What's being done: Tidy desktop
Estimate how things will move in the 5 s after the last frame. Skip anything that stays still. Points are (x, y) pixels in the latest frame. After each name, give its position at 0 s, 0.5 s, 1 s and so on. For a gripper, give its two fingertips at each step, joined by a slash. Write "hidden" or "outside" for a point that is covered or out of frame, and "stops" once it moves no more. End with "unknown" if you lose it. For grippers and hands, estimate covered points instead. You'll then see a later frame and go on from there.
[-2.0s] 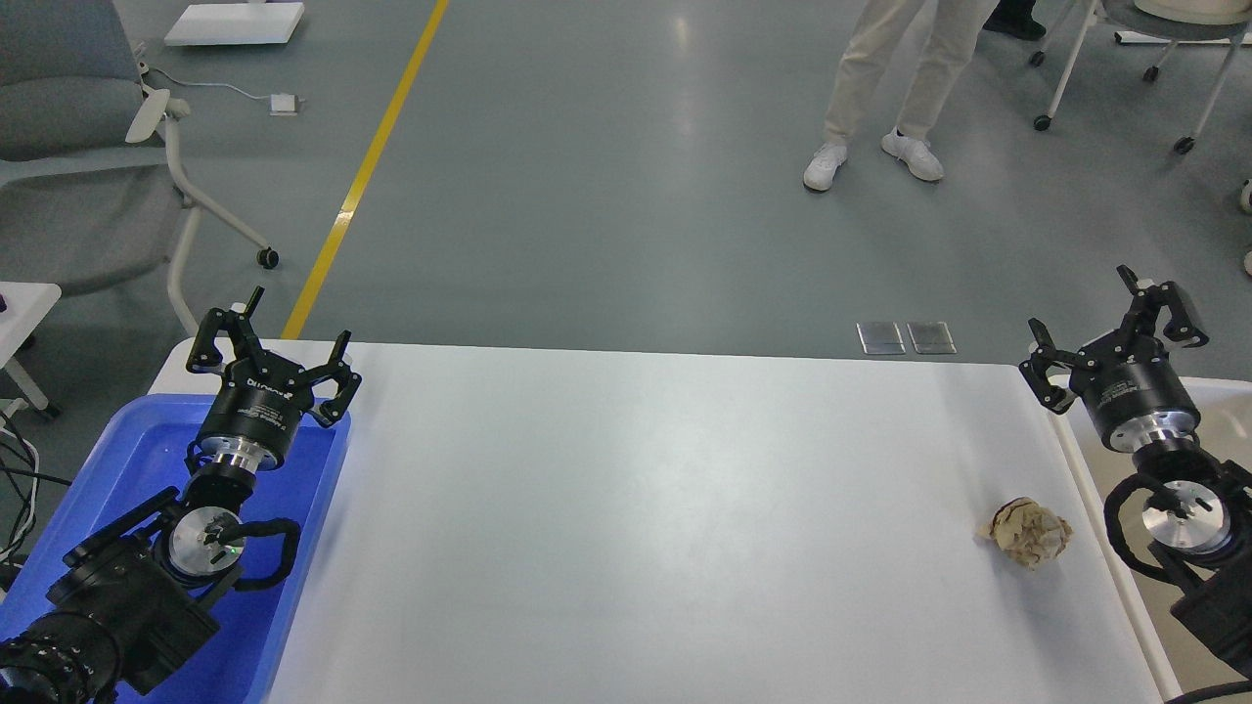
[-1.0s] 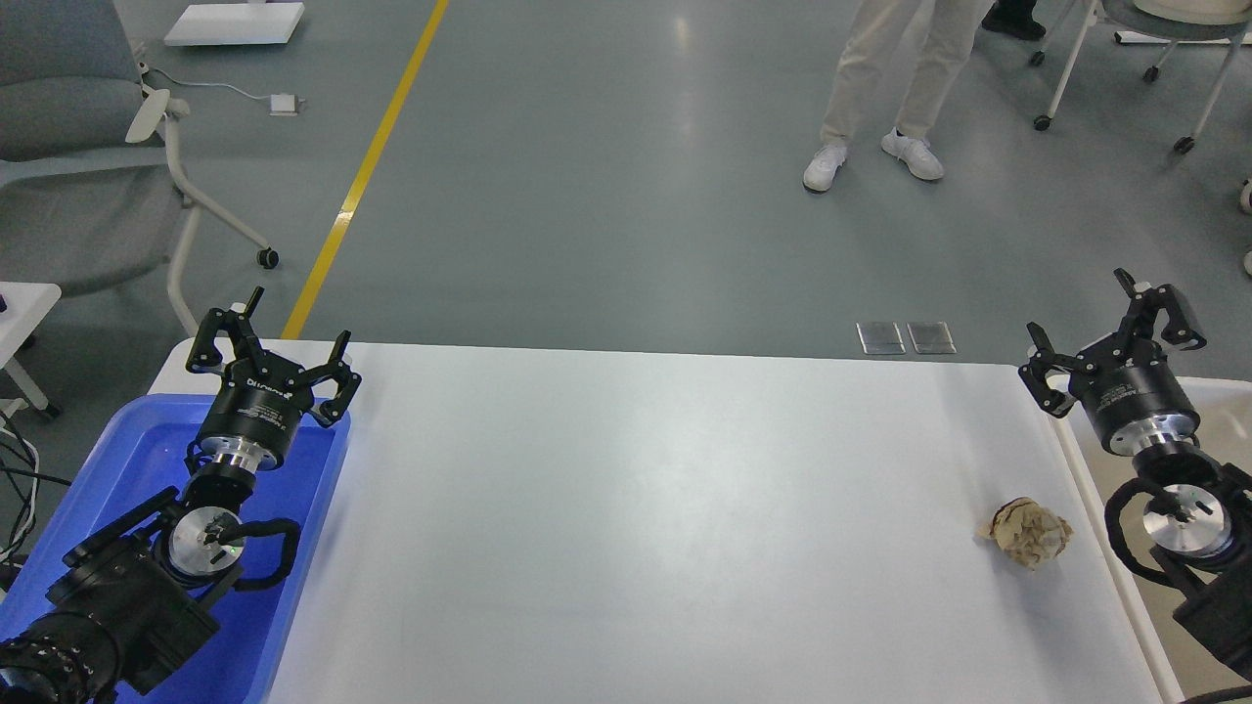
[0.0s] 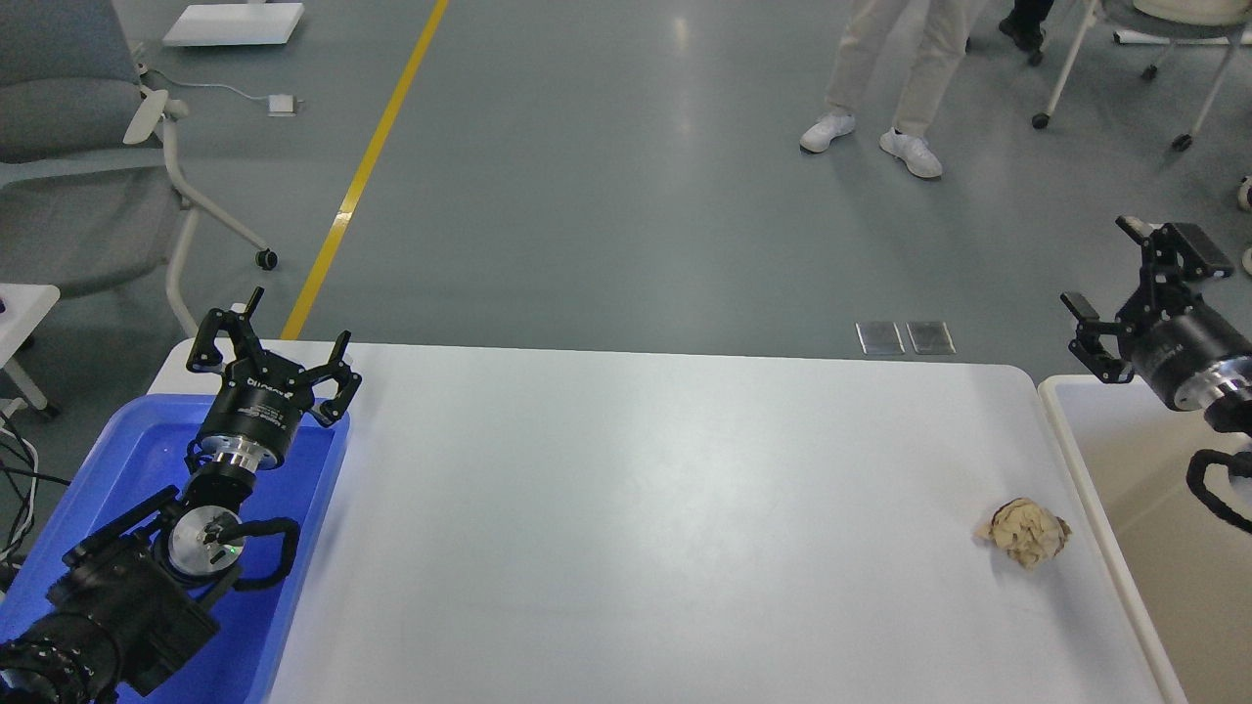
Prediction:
crumpled brown paper ball: (1029, 532) (1029, 532) (1029, 532) (1029, 532) (1029, 532) (1029, 532) (1027, 530) (1026, 530) (1025, 530) (1022, 529) (1007, 504)
robot's right gripper: (1135, 211)/(1083, 278) (1008, 245)/(1045, 286) (959, 367)/(1021, 348) (968, 471)/(1015, 423) (961, 515)/(1005, 466) (968, 520)/(1014, 472) (969, 522)/(1017, 477) (975, 530)/(1024, 485) (977, 533)/(1021, 495) (997, 520)/(997, 520) (989, 497)/(989, 497)

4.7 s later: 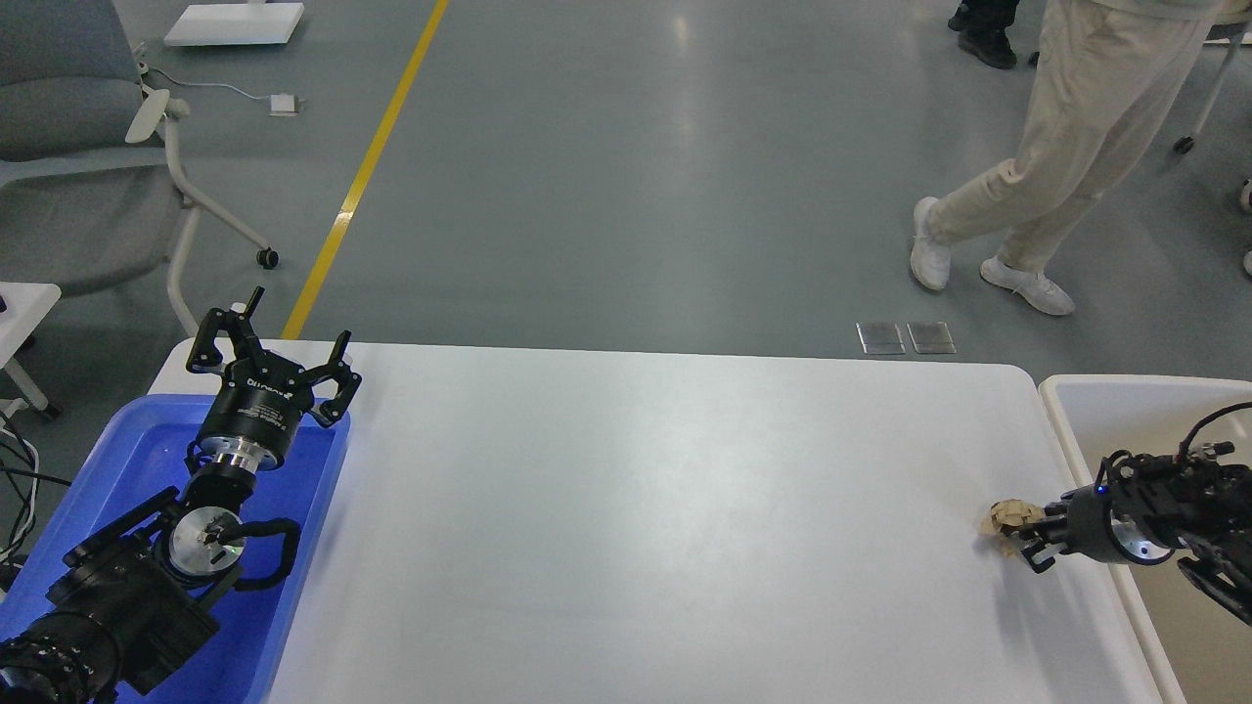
crumpled brown paper ball: (1019, 528) (1008, 473) (1030, 386) (1103, 283) (1223, 178) hidden hidden hidden (1240, 520) (1218, 531) hidden
robot's right gripper: (997, 517)/(997, 517) (978, 471)/(978, 471) (1011, 360)/(1011, 360) (1076, 216)/(1076, 216) (1222, 135)/(1222, 135) outside outside outside outside outside (1250, 423)/outside

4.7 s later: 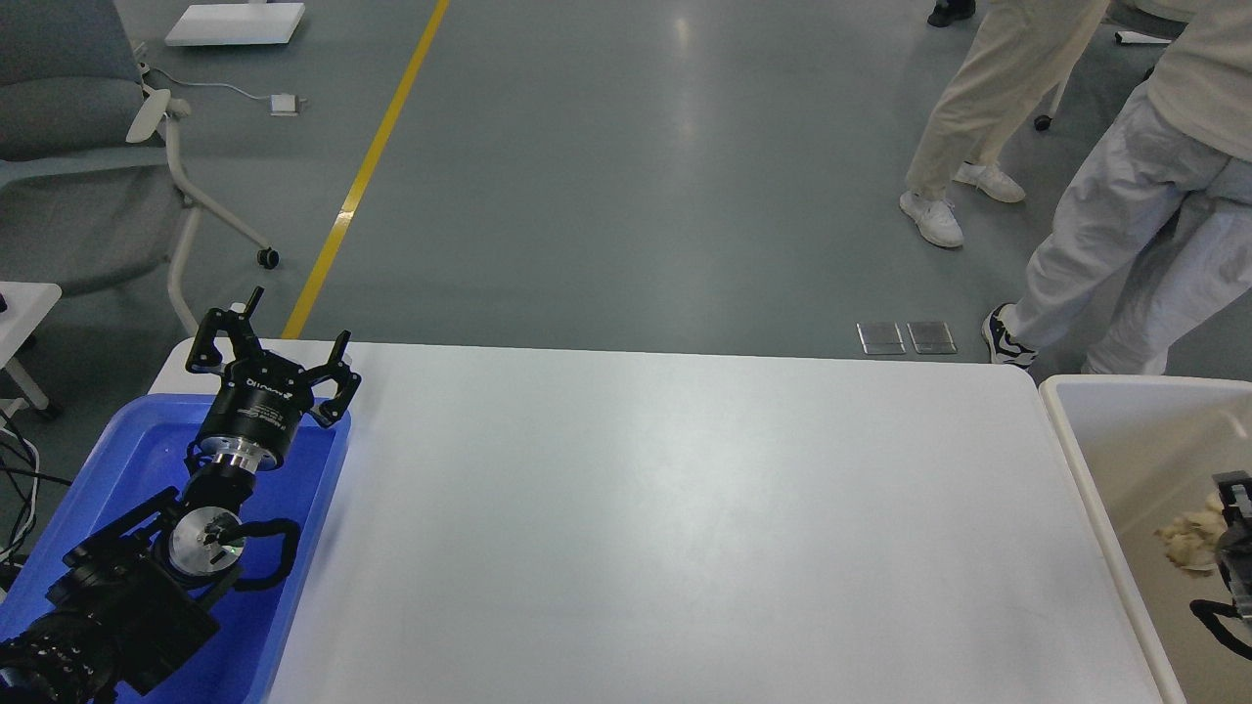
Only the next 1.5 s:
robot's right gripper: (1250, 469)/outside (1226, 349)/(1200, 422) (1225, 147)/(1151, 218) (1154, 171)/(1070, 227)

